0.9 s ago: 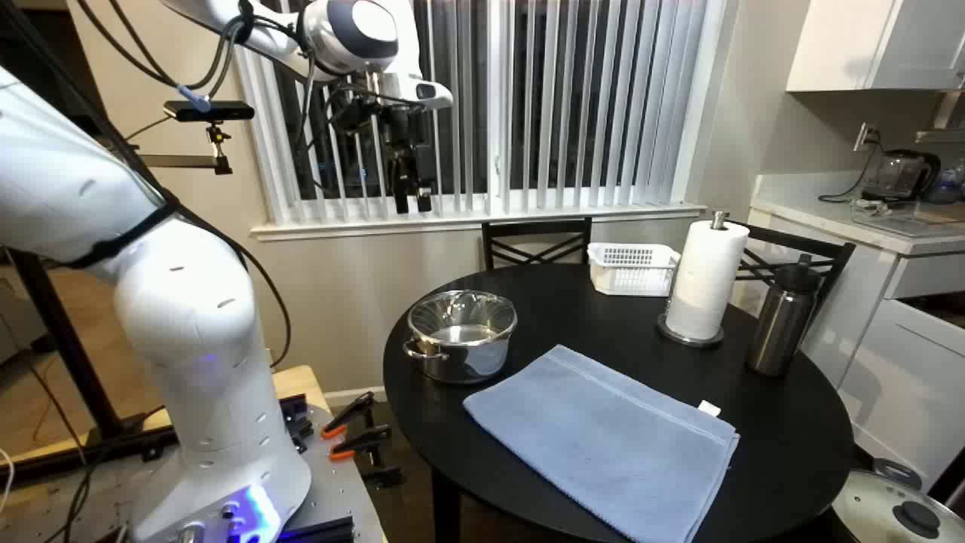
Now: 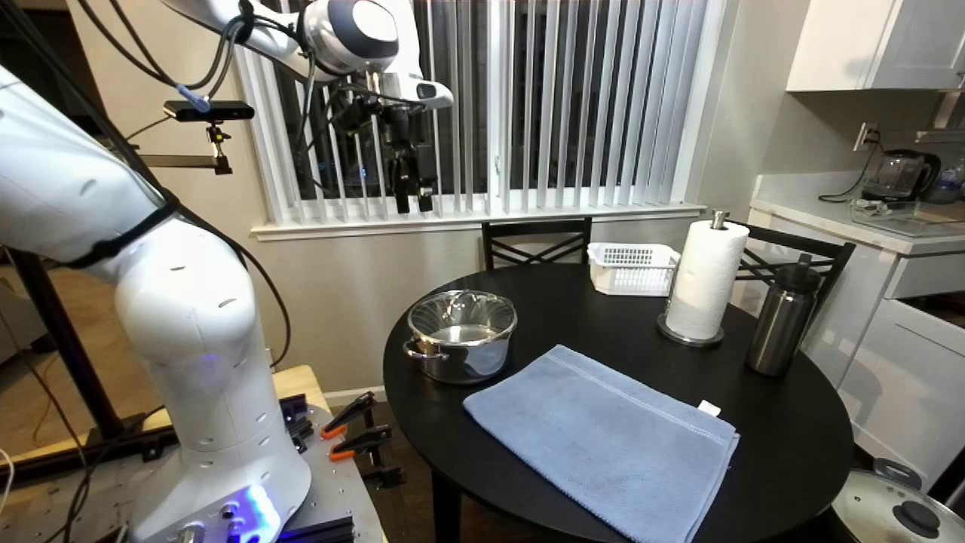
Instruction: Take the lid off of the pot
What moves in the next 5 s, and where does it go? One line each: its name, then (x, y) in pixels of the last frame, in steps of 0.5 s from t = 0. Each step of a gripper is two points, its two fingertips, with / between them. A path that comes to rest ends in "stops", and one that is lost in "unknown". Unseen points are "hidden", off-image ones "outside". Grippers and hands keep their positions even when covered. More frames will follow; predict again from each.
glass pot lid: (461, 314) (461, 314) (461, 314) (461, 314) (461, 314) (461, 314) (461, 314) (461, 314) (460, 314) (451, 307) (434, 288)
gripper: (427, 211)/(407, 213) (466, 230)/(442, 227) (478, 265)/(449, 257) (479, 274)/(449, 267) (469, 275)/(439, 269) (469, 288)/(441, 280) (474, 298)/(447, 288) (473, 299)/(455, 291) (467, 300)/(462, 298) (458, 297)/(453, 295) (433, 265)/(427, 264)

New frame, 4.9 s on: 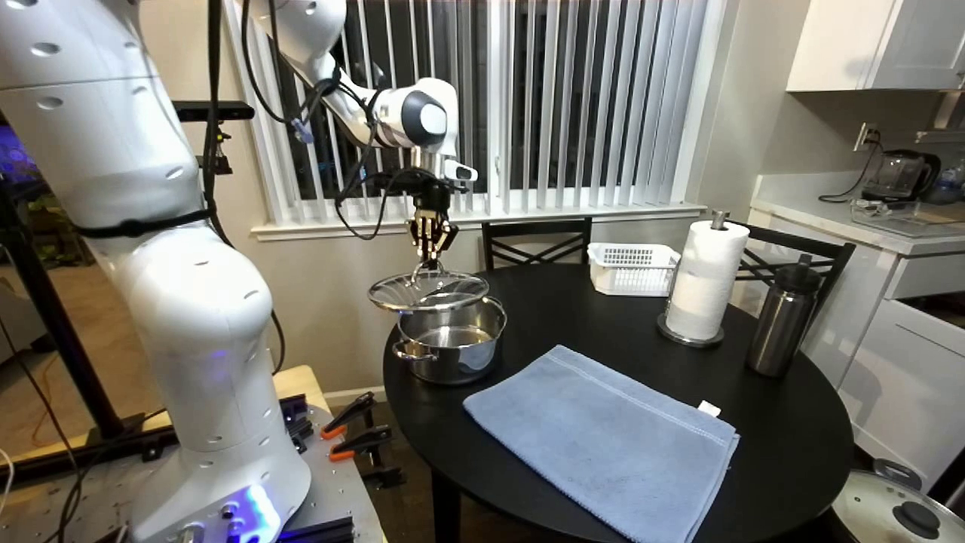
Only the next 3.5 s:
glass pot lid: (428, 288) (471, 291) (527, 318) (542, 351) (556, 373) (561, 378) (561, 381) (571, 409)
gripper: (433, 270)/(427, 268) (468, 265)/(463, 263) (530, 295)/(526, 291) (544, 333)/(541, 328) (559, 355)/(556, 349) (561, 359)/(558, 354) (564, 359)/(561, 355) (583, 363)/(576, 352)

